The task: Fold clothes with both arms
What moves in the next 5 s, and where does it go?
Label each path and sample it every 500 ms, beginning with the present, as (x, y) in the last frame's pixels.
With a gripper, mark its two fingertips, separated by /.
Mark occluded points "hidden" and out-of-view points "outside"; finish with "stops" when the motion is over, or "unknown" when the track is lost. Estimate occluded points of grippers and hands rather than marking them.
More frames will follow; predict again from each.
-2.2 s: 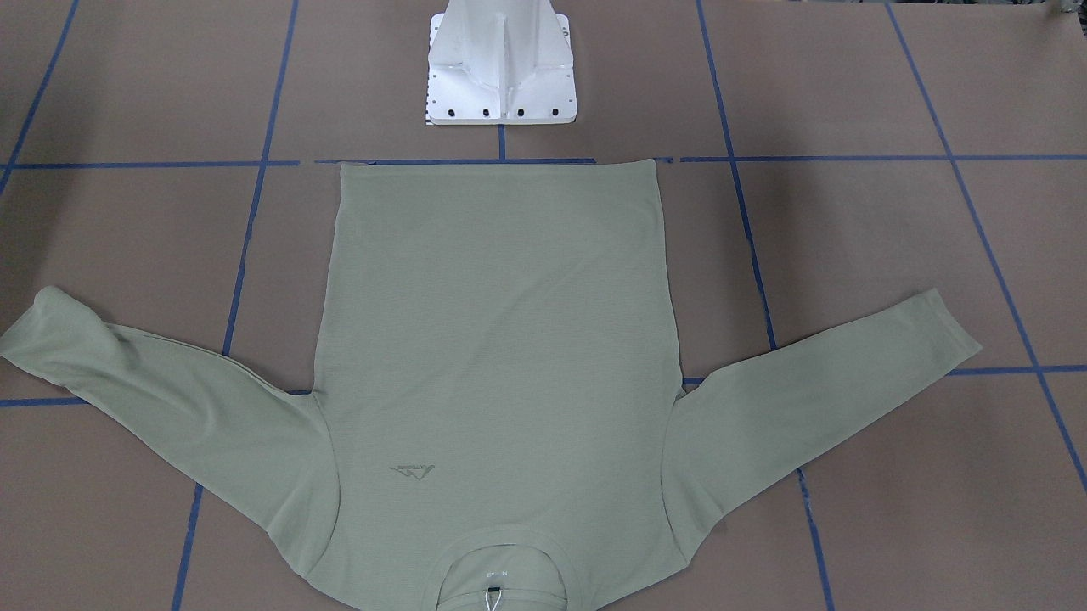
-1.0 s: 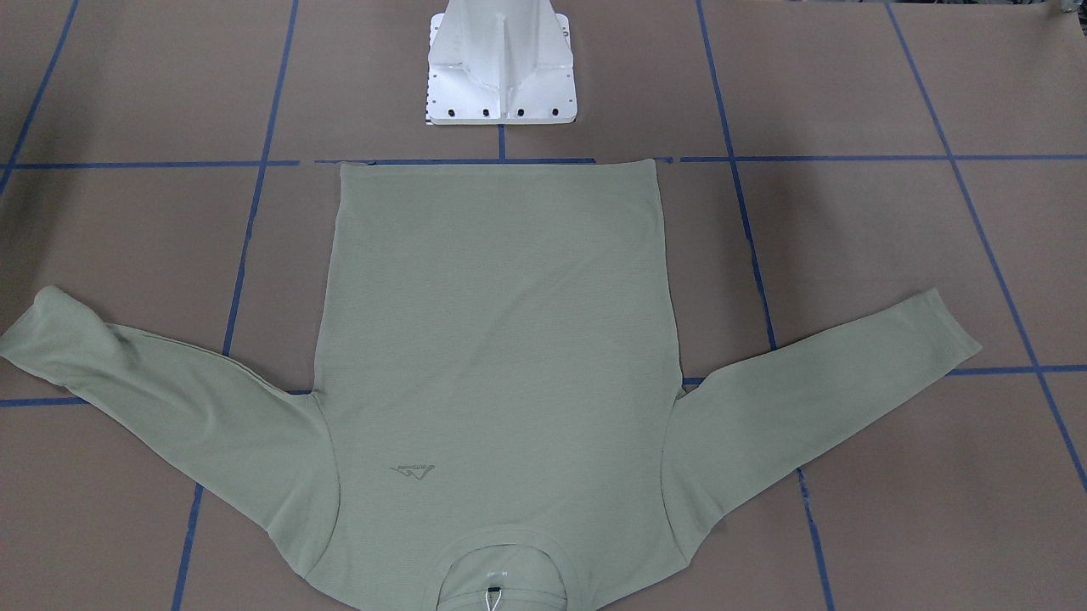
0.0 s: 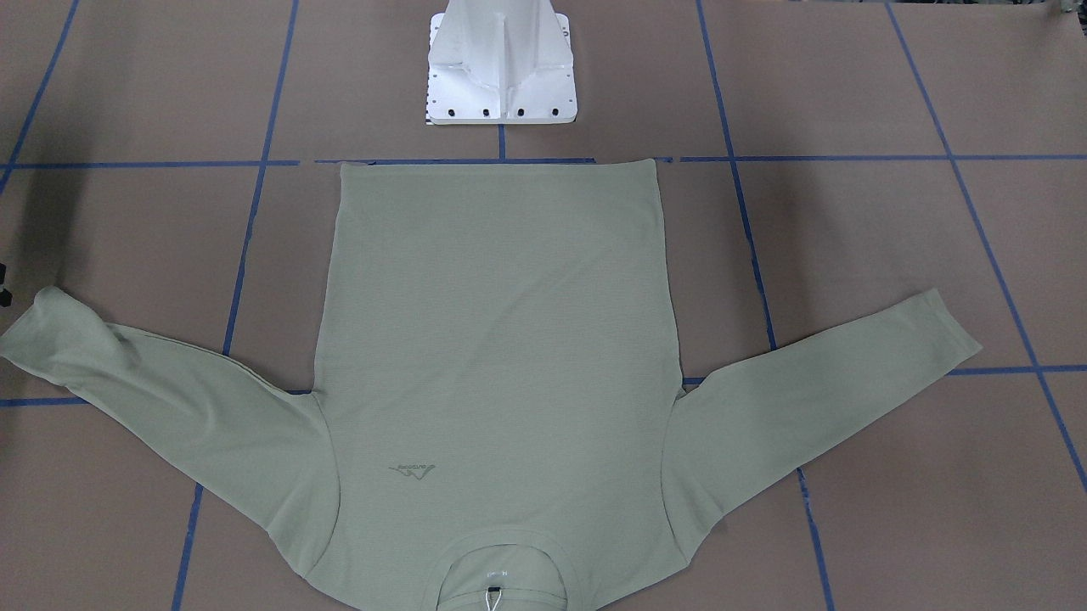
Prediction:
green long-sleeve shirt: (489, 399) (489, 399) (489, 399) (489, 399) (489, 399) (490, 399) (491, 399) (503, 400) (516, 400) (525, 399) (534, 398)
robot's right gripper: (27, 306)/outside (46, 314)/outside (48, 319)/outside (44, 323)/outside (48, 323)/(16, 333) (51, 334)/(49, 334) (53, 336)/(51, 337) (142, 357)/(140, 358) (385, 384)/(382, 385) (558, 370)/(556, 371) (617, 360)/(614, 361)

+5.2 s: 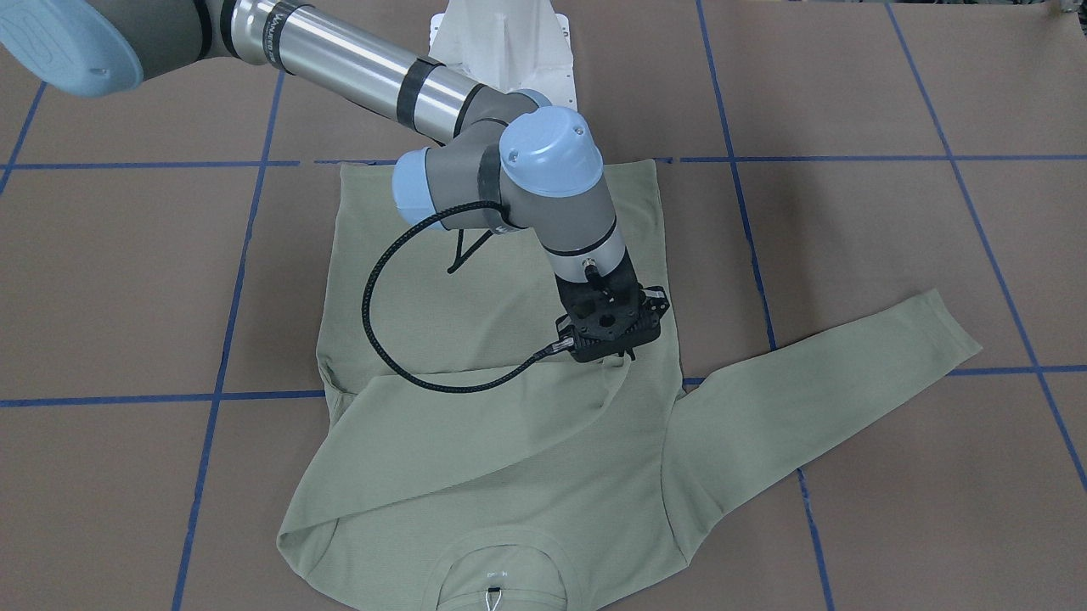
robot's left gripper: outside outside outside outside/(1031, 307) (1003, 316)/(954, 325) (991, 317)/(942, 329) (980, 316)/(932, 328) (979, 314)/(931, 327) stops
robot's right gripper: (637, 352)/(635, 352) (683, 319)/(650, 332) (683, 315)/(617, 332) (562, 335)/(491, 342) (394, 362)/(318, 373) (279, 352)/(202, 371) (270, 348)/(194, 367) stops

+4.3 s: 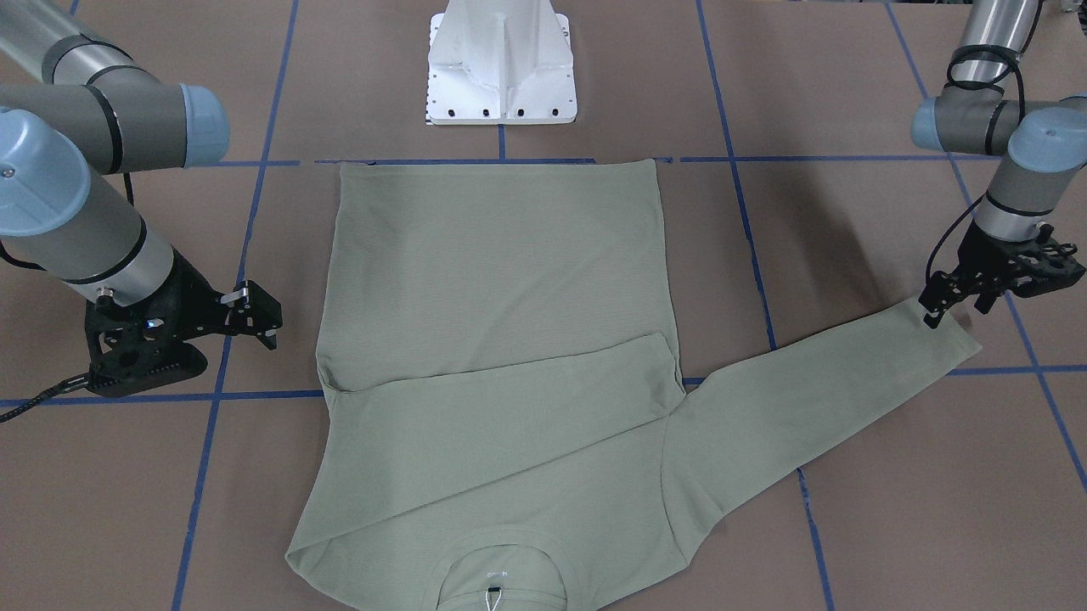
green long-sleeve shirt: (538, 397) (538, 397) (538, 397) (538, 397) (538, 397) (538, 397) (538, 397) (534, 397) (524, 397) (512, 397) (503, 397)
robot's left gripper: (976, 315)/(930, 327) (973, 317)/(931, 328) (969, 318)/(932, 328) (968, 319)/(932, 328) (965, 320)/(932, 329) (952, 325)/(937, 329) (939, 326)/(937, 327) (908, 324)/(906, 325) (833, 372)/(831, 372) (708, 398)/(706, 399) (472, 350)/(470, 350)
robot's right gripper: (272, 343)/(195, 364) (272, 343)/(195, 363) (270, 338)/(193, 358) (268, 338)/(191, 358) (268, 338)/(191, 358) (266, 338)/(189, 359) (263, 339)/(185, 360) (245, 335)/(168, 354) (189, 304)/(112, 319) (139, 279)/(63, 290) (128, 280)/(52, 289)

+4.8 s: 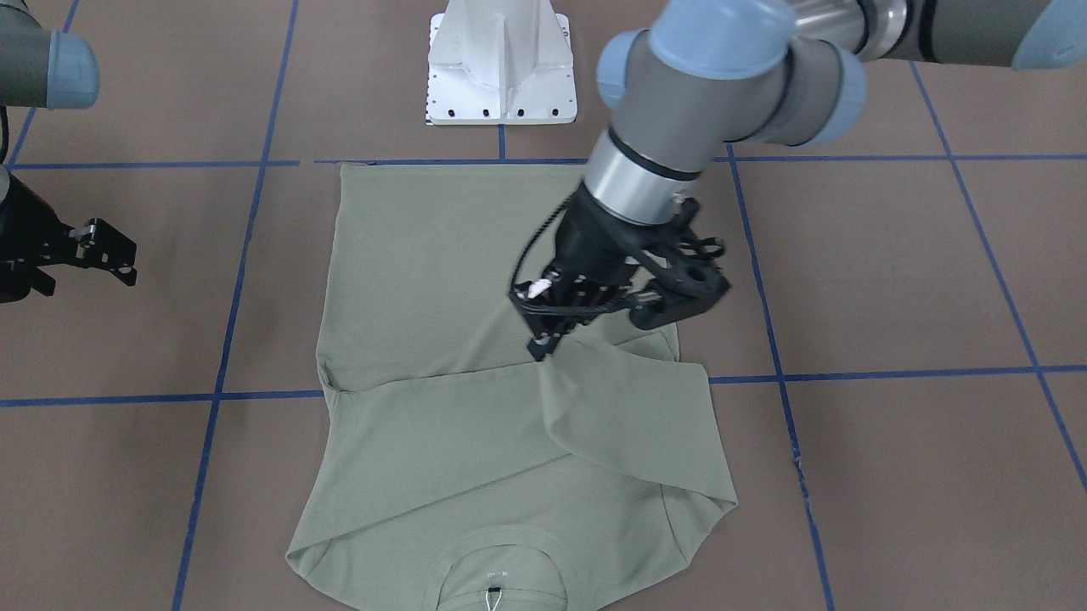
robot's left gripper: (544, 357)/(542, 357) (432, 370)/(429, 371) (388, 354)/(386, 355) (383, 322)/(342, 333) (469, 330)/(407, 341) (583, 314)/(522, 318) (686, 261)/(626, 260) (705, 232)/(644, 228) (701, 224)/(641, 219) stops
robot's right gripper: (131, 279)/(56, 289) (125, 283)/(49, 291) (126, 286)/(50, 293) (130, 287)/(54, 295) (169, 280)/(96, 289) (271, 245)/(208, 251) (351, 199)/(293, 204) (372, 178)/(318, 182) (371, 178)/(318, 181) (374, 171)/(323, 175) (371, 173)/(328, 176)

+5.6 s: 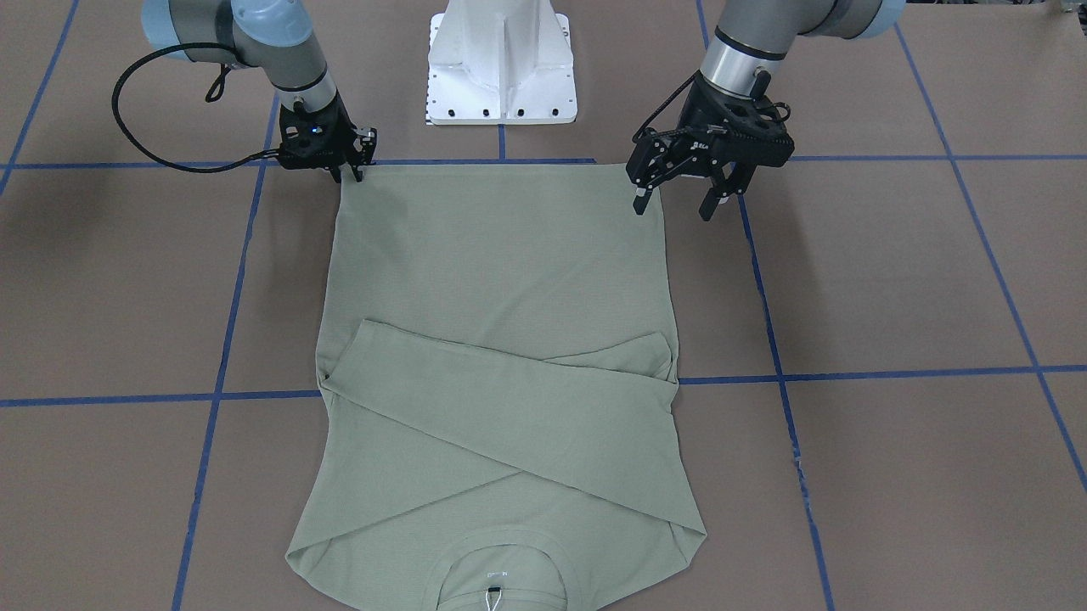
green long-sleeve shirt: (498, 397) (498, 397) (498, 397) (498, 397) (498, 397) (498, 397) (498, 397) (498, 397) (494, 379) (480, 314) (467, 257)
robot's left gripper: (700, 220)/(639, 214) (700, 222)/(639, 217) (685, 209)/(631, 211) (663, 177)/(614, 184) (674, 172)/(626, 181) (672, 172)/(628, 181) (662, 176)/(633, 182) (645, 178)/(644, 178) (643, 149)/(642, 149) (625, 80)/(624, 80) (615, 42)/(614, 42)
robot's right gripper: (355, 177)/(345, 178) (355, 170)/(354, 170) (365, 162)/(364, 162) (366, 161)/(364, 161) (365, 161)/(364, 161) (365, 161)/(363, 162) (363, 164)/(361, 164) (360, 163)/(358, 164) (343, 130)/(342, 130) (309, 40)/(308, 41) (296, 25)/(294, 26)

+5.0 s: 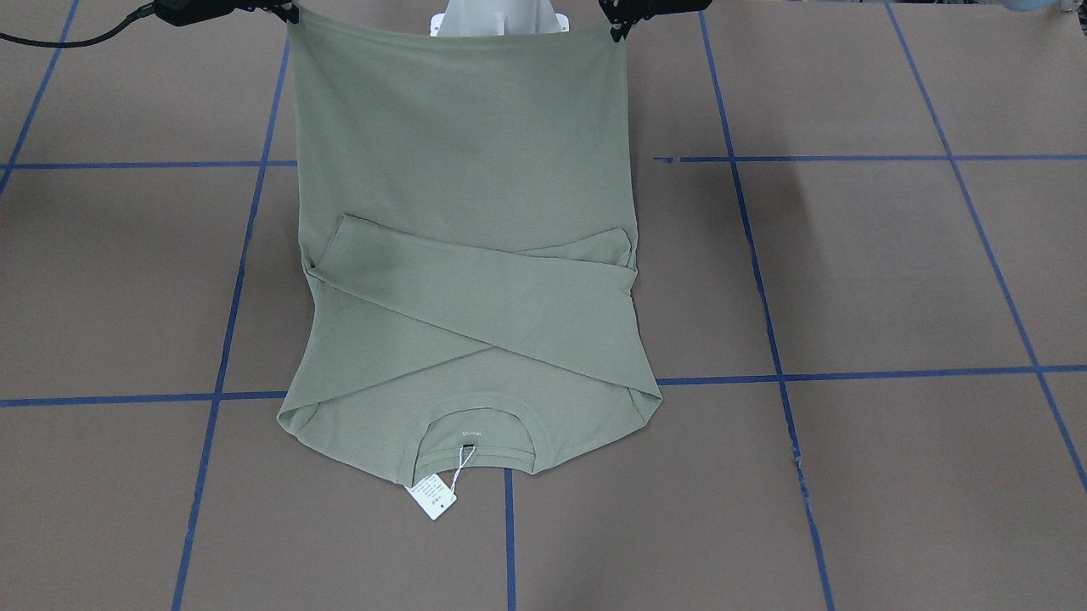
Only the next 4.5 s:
green long-sleeve shirt: (467, 255) (469, 286) (470, 318) (470, 333) (470, 344) stops
robot's left gripper: (616, 41)/(615, 41) (622, 85)/(621, 85) (640, 169)/(639, 170) (672, 275)/(671, 276) (667, 356)/(666, 356) (663, 373)/(662, 374) (664, 378)/(663, 378) (667, 380)/(666, 381) (661, 381)/(659, 382) (669, 378)/(650, 385)
robot's right gripper: (296, 19)/(294, 20) (277, 104)/(276, 104) (268, 192)/(267, 192) (278, 276)/(277, 275) (284, 343)/(282, 342) (292, 377)/(290, 376) (287, 388)/(285, 388) (275, 397)/(273, 396) (281, 395)/(279, 394) (302, 397)/(279, 392)

